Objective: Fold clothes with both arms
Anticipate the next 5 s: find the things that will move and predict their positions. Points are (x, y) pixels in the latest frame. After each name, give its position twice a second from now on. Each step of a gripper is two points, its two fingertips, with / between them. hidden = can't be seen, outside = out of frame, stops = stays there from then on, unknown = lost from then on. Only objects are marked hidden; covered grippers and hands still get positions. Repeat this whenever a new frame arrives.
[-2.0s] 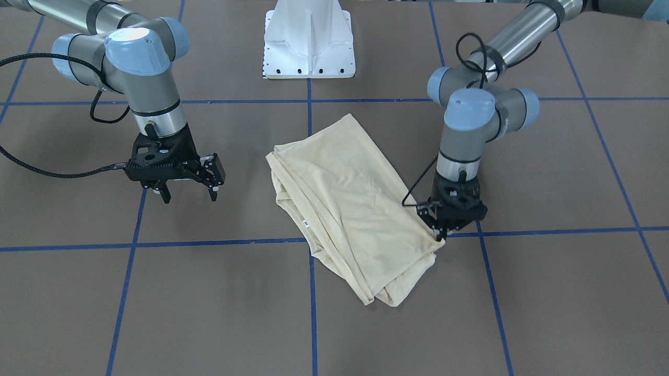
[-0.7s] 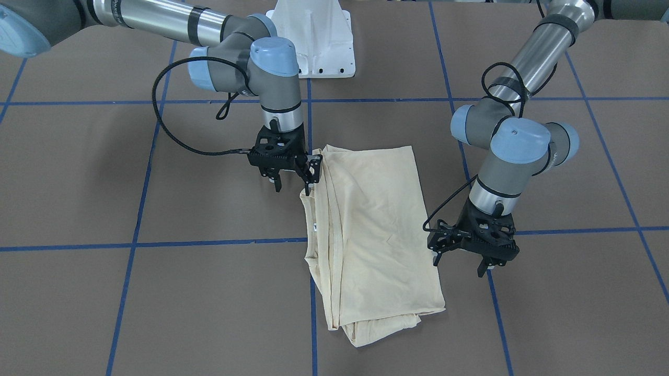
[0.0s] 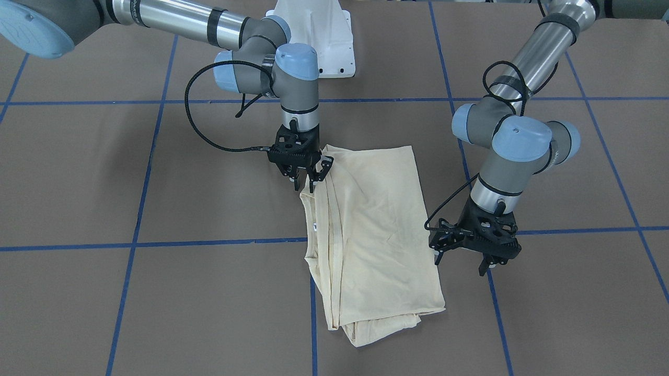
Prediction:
cream cloth garment: (370, 240) (370, 240) (370, 240) (354, 230) (336, 218) (320, 207) stops
robot's right gripper: (311, 192)/(298, 190) (307, 191)/(303, 191) (307, 190)/(307, 190) (279, 175)/(279, 175) (256, 152)/(256, 152) (273, 157)/(259, 156) (298, 171)/(261, 169) (292, 144)/(261, 145) (282, 126)/(270, 127) (276, 129)/(267, 130) (274, 131)/(268, 131)

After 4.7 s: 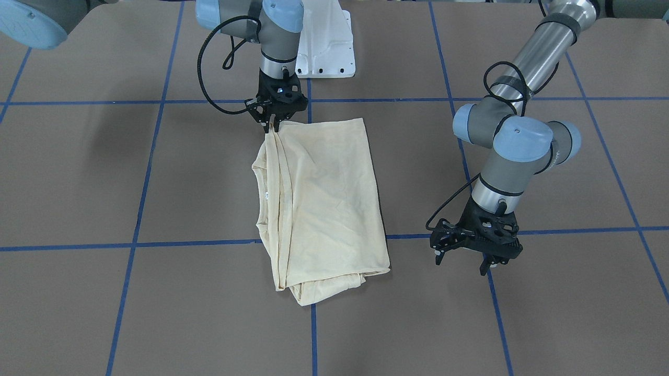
cream cloth garment: (320, 207) (320, 207) (311, 202) stops
robot's left gripper: (480, 273)/(439, 263) (480, 273)/(439, 263) (480, 272)/(439, 263) (480, 272)/(439, 262) (479, 271)/(439, 262) (479, 271)/(438, 261) (479, 271)/(438, 261) (479, 271)/(438, 261) (479, 271)/(438, 261) (470, 265)/(430, 256) (415, 195)/(381, 185)
robot's right gripper: (275, 130)/(266, 132) (269, 131)/(269, 131) (241, 129)/(240, 129) (252, 125)/(235, 124) (273, 148)/(237, 151) (280, 176)/(248, 181) (273, 184)/(254, 187) (265, 186)/(265, 186) (247, 186)/(246, 186) (247, 187)/(223, 190) (245, 176)/(207, 184)

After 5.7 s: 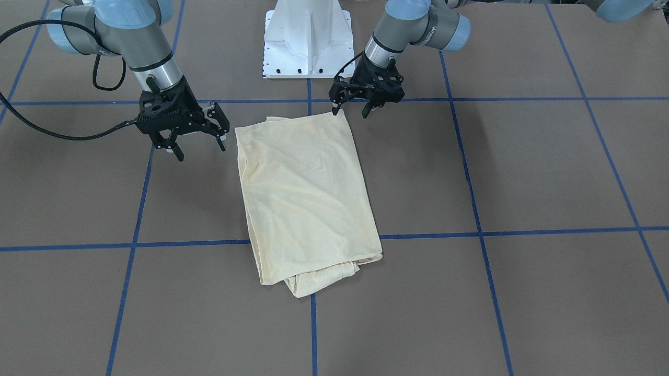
robot's left gripper: (363, 117)/(334, 114) (352, 115)/(333, 114) (344, 114)/(331, 113) (344, 115)/(330, 114) (344, 115)/(330, 115) (343, 117)/(330, 116) (343, 119)/(331, 119) (338, 120)/(337, 120) stops
robot's right gripper: (223, 150)/(184, 159) (222, 150)/(184, 159) (222, 150)/(184, 159) (222, 150)/(184, 160) (222, 151)/(184, 160) (222, 151)/(184, 160) (223, 151)/(184, 160) (225, 151)/(187, 158) (258, 137)/(227, 136) (285, 120)/(261, 115) (283, 125)/(261, 120)

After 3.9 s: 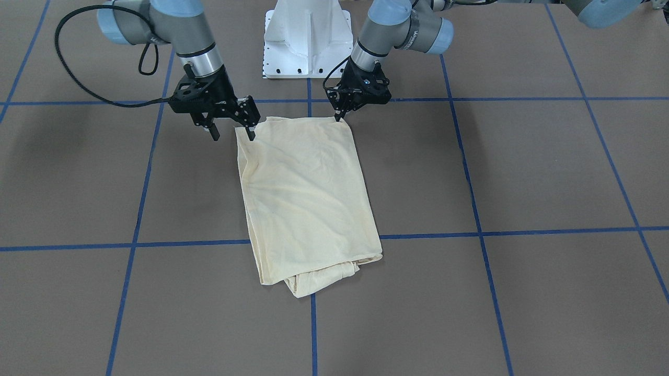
robot's left gripper: (338, 120)/(337, 120) (337, 120)/(337, 120) (337, 120)/(337, 120) (337, 120)/(337, 120) (337, 120)/(337, 120) (337, 120)/(337, 120) (337, 120)/(337, 120) (337, 120)/(337, 120) (337, 120)/(337, 120) (337, 120)/(337, 120) (334, 101)/(334, 101)
robot's right gripper: (250, 141)/(217, 141) (284, 120)/(260, 115) (283, 124)/(261, 119) (280, 128)/(260, 123) (277, 132)/(259, 127) (280, 132)/(260, 126) (281, 131)/(261, 125) (280, 132)/(263, 127) (281, 134)/(270, 130) (278, 130)/(276, 130) (281, 110)/(280, 110)

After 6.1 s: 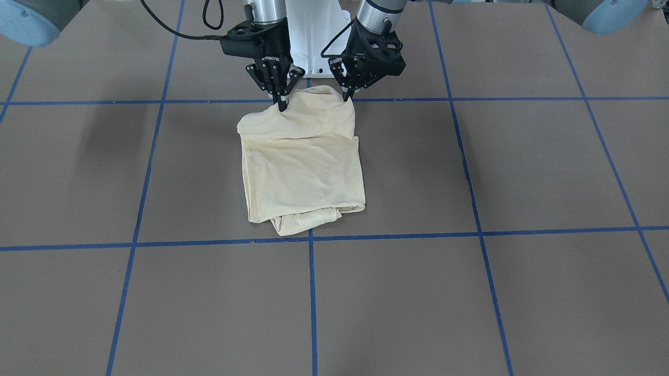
cream cloth garment: (302, 162) (303, 185) (305, 190) (306, 194) (307, 197) stops
robot's left gripper: (346, 99)/(346, 99) (353, 158)/(353, 158) (365, 199)/(365, 199) (372, 208)/(367, 208) (404, 204)/(366, 198) (423, 205)/(384, 196) (424, 205)/(385, 196) (424, 205)/(385, 196) (435, 187)/(396, 177) (504, 145)/(462, 134) (658, 135)/(603, 124)
robot's right gripper: (282, 109)/(279, 109) (288, 167)/(285, 167) (290, 205)/(288, 204) (290, 214)/(286, 213) (309, 209)/(280, 206) (318, 200)/(282, 197) (301, 224)/(263, 221) (279, 262)/(238, 261) (280, 253)/(237, 255) (172, 206)/(121, 210) outside

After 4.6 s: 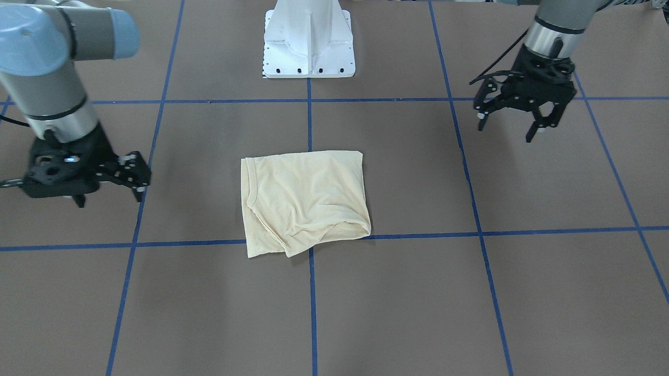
robot's left gripper: (525, 141)/(481, 131) outside/(639, 122) outside outside outside outside outside outside outside outside outside
robot's right gripper: (141, 199)/(88, 205) outside outside outside outside outside outside stops

